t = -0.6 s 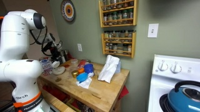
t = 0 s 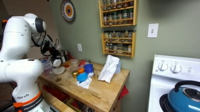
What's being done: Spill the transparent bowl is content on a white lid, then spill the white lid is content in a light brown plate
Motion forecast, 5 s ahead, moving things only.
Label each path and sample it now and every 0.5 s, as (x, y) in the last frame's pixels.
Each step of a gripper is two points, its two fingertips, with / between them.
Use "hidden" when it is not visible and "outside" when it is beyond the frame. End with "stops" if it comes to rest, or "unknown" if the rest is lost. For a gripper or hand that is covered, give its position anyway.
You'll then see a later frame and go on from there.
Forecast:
white lid: (57, 63) (57, 63) (57, 62) (58, 61) (58, 61) (64, 63) (70, 65) (71, 69) (73, 71) stops
gripper: (58, 59)/(58, 59) (59, 58)/(59, 58) (59, 58)/(58, 58) (58, 57)/(58, 58) (59, 57)/(59, 57) (64, 58)/(64, 58) (71, 61)/(71, 61) (74, 66)/(73, 66) (74, 67)/(73, 67) (72, 64)/(69, 65) (66, 57)/(64, 57)

